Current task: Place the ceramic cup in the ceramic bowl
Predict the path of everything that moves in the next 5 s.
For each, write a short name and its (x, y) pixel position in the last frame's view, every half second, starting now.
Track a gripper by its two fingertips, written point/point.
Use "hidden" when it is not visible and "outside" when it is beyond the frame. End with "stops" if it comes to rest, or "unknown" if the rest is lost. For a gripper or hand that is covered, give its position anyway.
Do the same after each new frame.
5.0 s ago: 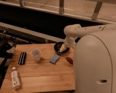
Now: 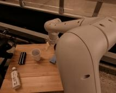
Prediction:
robot's right gripper: (48, 51)/(59, 47) (46, 52)/(57, 47) (45, 53)/(55, 48) (41, 53)/(52, 49) (34, 52)/(46, 50) (39, 54)/(45, 52) (40, 53)/(43, 52) (35, 53)/(45, 51) (32, 52)/(43, 49) (32, 53)/(43, 51) (35, 54)/(46, 53)

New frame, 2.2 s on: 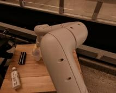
translucent white cup: (36, 55) (37, 55) (37, 55) (36, 55) (36, 55) (36, 56) (36, 56) (37, 57) (38, 58) (38, 58) (39, 57)
robot's right gripper: (35, 53)/(45, 51) (40, 53)/(43, 52) (38, 53)/(44, 52) (34, 53)/(45, 51) (32, 52)/(43, 50) (33, 53)/(44, 51) (37, 55)/(47, 54) (40, 56)/(44, 56) (41, 55)/(43, 55) (41, 54)/(44, 54) (40, 54)/(45, 54)

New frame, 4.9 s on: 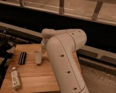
translucent white cup: (38, 57) (39, 55) (41, 50) (45, 41) (48, 40) (50, 40) (52, 39) (56, 37) (58, 39) (59, 42) (59, 44)
robot's right gripper: (40, 54)/(45, 54) (42, 53)/(44, 53) (44, 48)/(44, 48) (48, 39)/(49, 39) (52, 38)/(53, 39) (55, 39)/(56, 39) (57, 38)/(58, 38) (60, 36)/(61, 36) (62, 39)/(63, 39) (63, 41)/(63, 42) (63, 43)/(64, 44)

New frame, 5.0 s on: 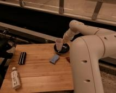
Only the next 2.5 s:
translucent white cup: (59, 44) (60, 46) (60, 46) (60, 46) (61, 48) (63, 47)
robot's right gripper: (63, 43)/(64, 44) (63, 45)/(64, 46) (62, 45)/(66, 47) (60, 44)/(67, 47) (61, 45)/(66, 47) (60, 44)/(68, 47)

